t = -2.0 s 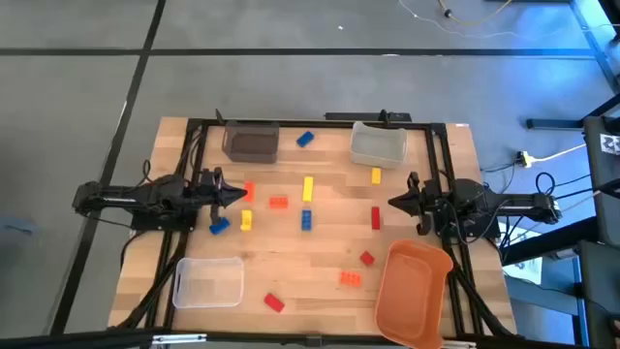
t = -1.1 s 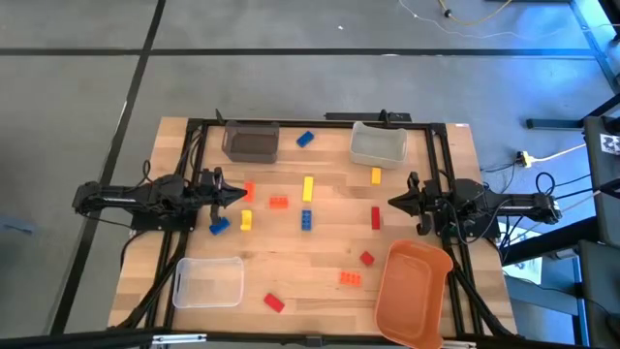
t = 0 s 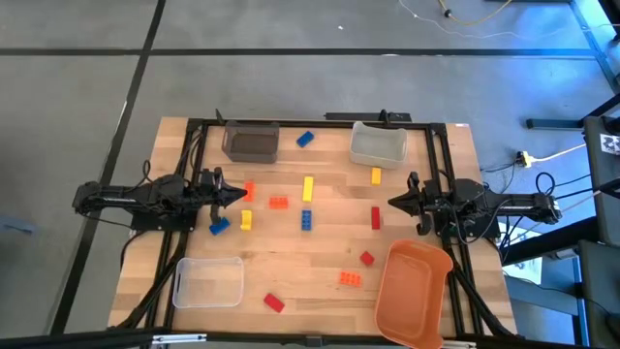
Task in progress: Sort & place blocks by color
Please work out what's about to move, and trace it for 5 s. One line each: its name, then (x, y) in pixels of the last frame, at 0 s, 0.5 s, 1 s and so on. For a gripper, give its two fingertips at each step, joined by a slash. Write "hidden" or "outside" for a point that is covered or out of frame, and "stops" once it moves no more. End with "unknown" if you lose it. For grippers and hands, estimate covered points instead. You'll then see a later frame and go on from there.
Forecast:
robot's right gripper: (388, 202)/(388, 202) (388, 202)/(388, 202) (388, 202)/(388, 202) (388, 202)/(388, 202) (433, 160)/(432, 159) (396, 143)/(396, 143) (376, 199)/(386, 193) (367, 217)/(384, 214) (370, 221)/(385, 218) (378, 221)/(383, 219) (374, 218)/(378, 214)

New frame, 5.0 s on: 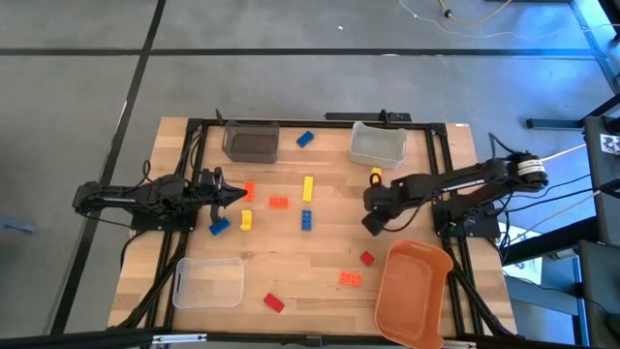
long red block: hidden hidden (335, 180) (335, 181) (311, 181) (309, 181) (309, 182) (310, 183) (306, 181) (289, 168) (272, 167)
robot's left gripper: (248, 193)/(248, 193) (247, 188)/(247, 188) (245, 175)/(245, 177) (247, 163)/(248, 171) (291, 168)/(291, 181) (312, 170)/(312, 184) (309, 170)/(309, 183) (319, 172)/(319, 184) (317, 178)/(317, 183) (302, 165)/(302, 170) (274, 159)/(275, 164)
robot's right gripper: (374, 218)/(378, 214) (332, 187)/(332, 183) (333, 185)/(332, 181) (333, 185)/(332, 181) (309, 187)/(309, 182) (306, 189)/(306, 183) (306, 188)/(306, 182) (306, 189)/(307, 184) (307, 190)/(307, 184) (325, 190)/(329, 176) (346, 178)/(350, 164)

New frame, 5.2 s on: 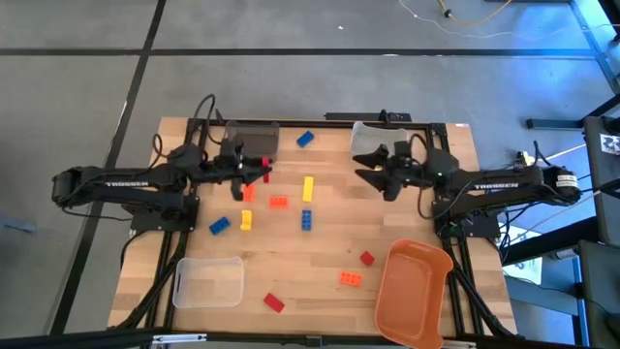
long red block: (265, 170) (260, 159) (254, 149) (249, 139) (249, 144) stops
robot's left gripper: (272, 162)/(272, 167) (272, 162)/(272, 166) (260, 117)/(263, 121) (255, 135)/(259, 137) (252, 139)/(257, 142) (252, 120)/(265, 125) (263, 118)/(268, 132) (271, 148)/(272, 164) stops
robot's right gripper: (356, 170)/(353, 157) (358, 169)/(354, 156) (357, 169)/(354, 156) (354, 169)/(353, 156) (354, 168)/(354, 155) (355, 167)/(354, 154) (356, 165)/(355, 153) (356, 166)/(355, 153) (349, 196)/(356, 186) (364, 253)/(376, 239) (367, 268)/(377, 255)

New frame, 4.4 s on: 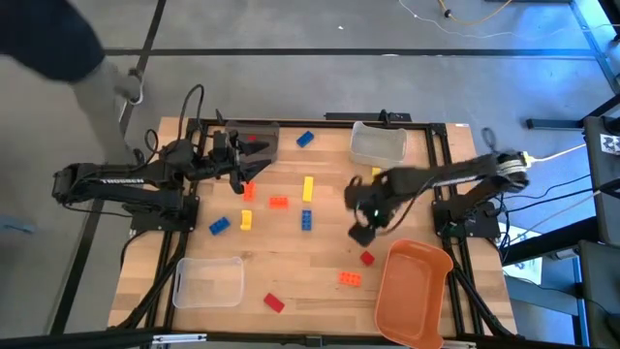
small square red block: (367, 258) hidden hidden hidden hidden hidden (347, 187) (336, 177) (321, 184) (315, 184) (312, 184)
robot's left gripper: (269, 144)/(271, 160) (269, 144)/(271, 160) (269, 145)/(271, 160) (269, 145)/(271, 160) (269, 145)/(271, 160) (269, 145)/(271, 161) (271, 151)/(274, 166) (280, 156)/(283, 174) (318, 176)/(317, 197) (320, 178)/(319, 194) (319, 179)/(318, 191)
robot's right gripper: (363, 244)/(375, 232) (368, 266)/(378, 252) (362, 265)/(372, 252) (364, 267)/(375, 255) (365, 263)/(372, 253) (354, 232)/(357, 225) (340, 180)/(341, 174) (336, 182)/(336, 178) (310, 191)/(311, 189) stops

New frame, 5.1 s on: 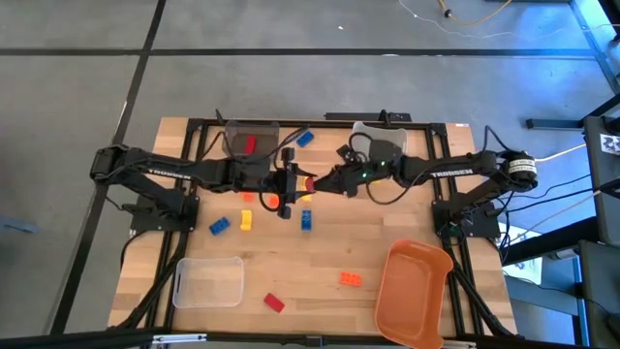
small square red block: (311, 184) (284, 172) (262, 162) (261, 155) (260, 118) (260, 129) (260, 140) (261, 149) stops
robot's left gripper: (316, 178)/(315, 190) (284, 158)/(286, 169) (271, 160)/(271, 169) (270, 151)/(271, 160) (260, 119)/(267, 124) (258, 147)/(264, 150) (254, 146)/(263, 151) (257, 131)/(269, 137) (272, 113)/(280, 123) (278, 164)/(277, 181) (278, 163)/(277, 180)
robot's right gripper: (314, 188)/(313, 185) (338, 176)/(340, 166) (341, 167)/(340, 149) stops

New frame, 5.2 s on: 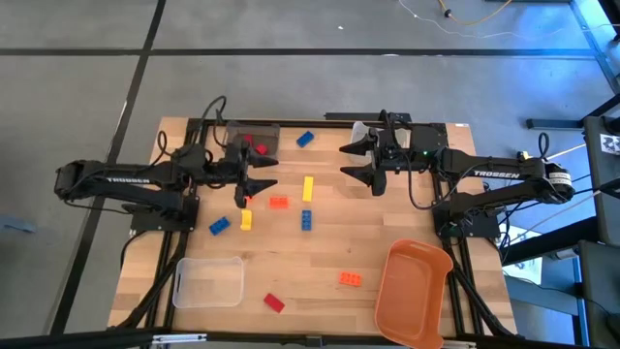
rectangular red block: (274, 302) (274, 302) (274, 302) hidden hidden hidden hidden hidden hidden hidden (277, 159)
robot's left gripper: (278, 163)/(277, 180) (283, 209)/(277, 228) (290, 281)/(278, 299) (281, 296)/(270, 314) (277, 295)/(266, 312) (275, 290)/(265, 307) (275, 291)/(265, 308) (273, 290)/(265, 305) (274, 269)/(271, 276) (286, 180)/(286, 188) (281, 158)/(281, 164)

